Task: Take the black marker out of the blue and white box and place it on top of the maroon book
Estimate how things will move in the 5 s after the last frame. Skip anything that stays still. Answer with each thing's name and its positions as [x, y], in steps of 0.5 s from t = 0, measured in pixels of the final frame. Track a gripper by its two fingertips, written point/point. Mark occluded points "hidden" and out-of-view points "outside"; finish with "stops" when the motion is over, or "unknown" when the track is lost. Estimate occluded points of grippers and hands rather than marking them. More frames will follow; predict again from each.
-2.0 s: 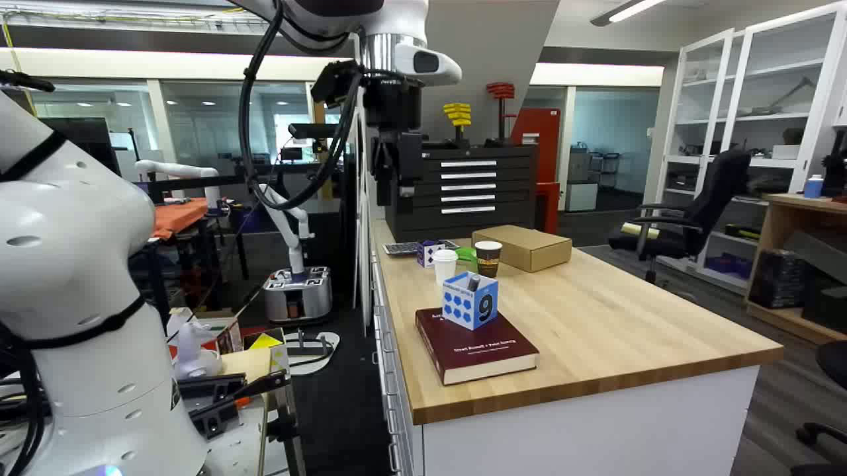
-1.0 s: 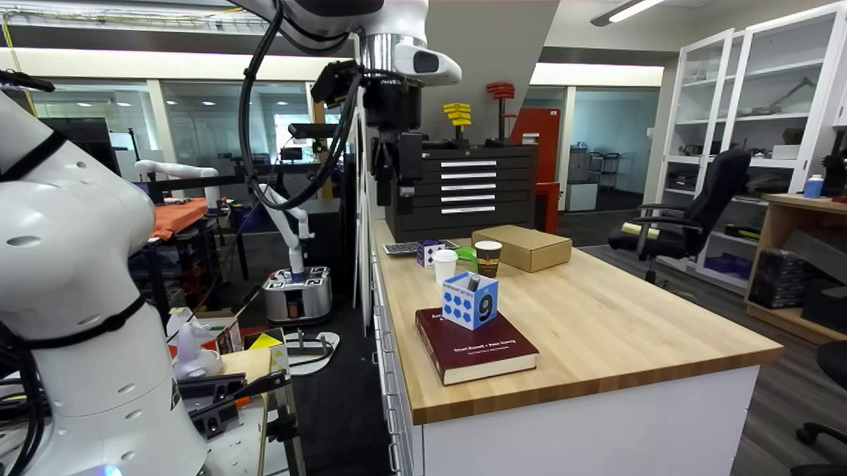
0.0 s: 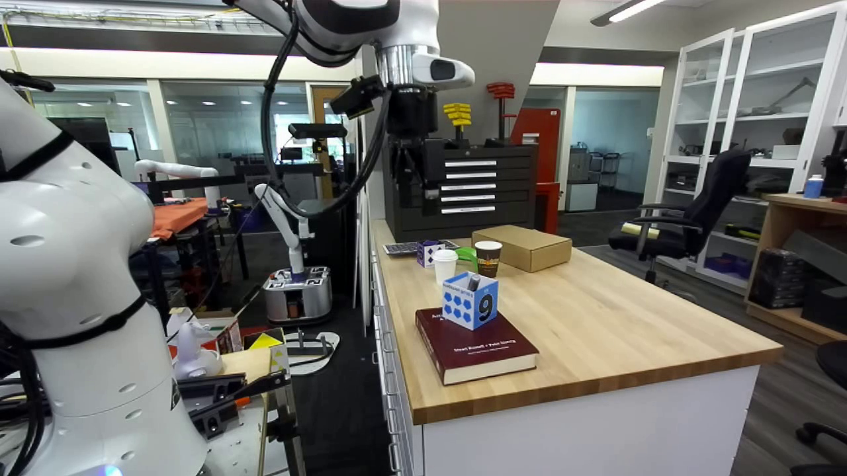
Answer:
gripper: [429, 215]/[407, 207] [453, 222]/[426, 214] [456, 220]/[428, 214] [457, 220]/[428, 215] [474, 234]/[446, 227] [485, 253]/[456, 244] [490, 263]/[463, 252] [492, 275]/[466, 260] [489, 285]/[464, 269] stops

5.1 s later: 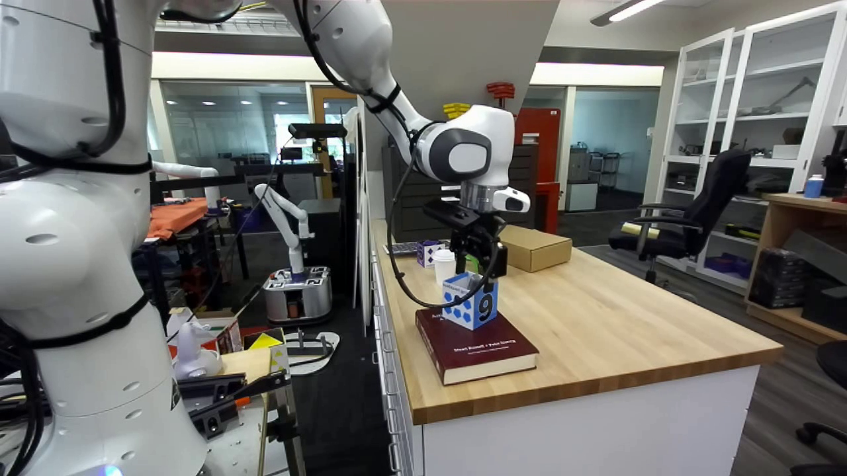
black marker: [470, 299] [470, 299] [473, 298] [478, 294] [479, 268] [490, 245] [495, 256] [500, 267] [504, 277] [503, 278] [502, 285]
gripper: [487, 291]/[461, 274] [487, 295]/[466, 280] [483, 290]/[473, 284] [483, 284]/[476, 279] [484, 257]/[476, 254] [495, 229]/[487, 227] [515, 219]/[506, 218] [512, 241]/[504, 239] [508, 257]/[500, 255] [504, 260]/[496, 258] [505, 268]/[498, 265]

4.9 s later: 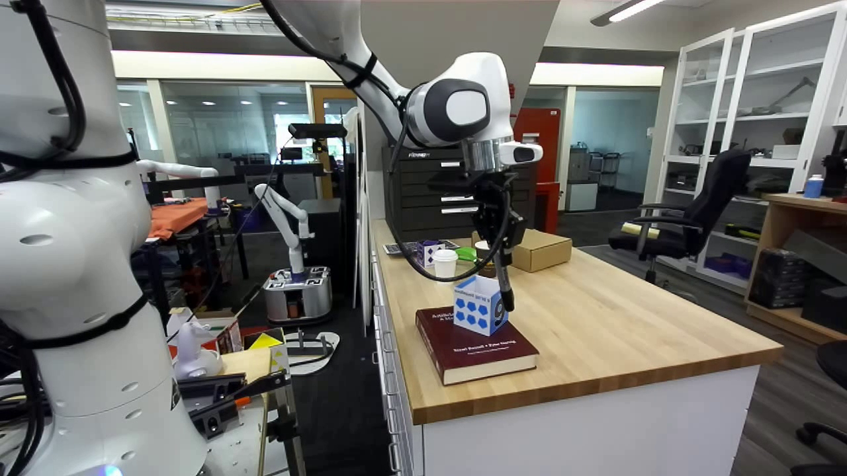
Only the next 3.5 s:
black marker: [503, 282] [497, 305] [494, 320] [487, 326] [475, 330] [467, 332] [464, 335] [464, 339]
gripper: [506, 265]/[499, 262] [499, 291]/[492, 287] [496, 304]/[489, 300] [482, 312]/[476, 308] [457, 329]/[452, 324] [452, 334]/[446, 330] [455, 343]/[447, 338] [466, 339]/[446, 325]

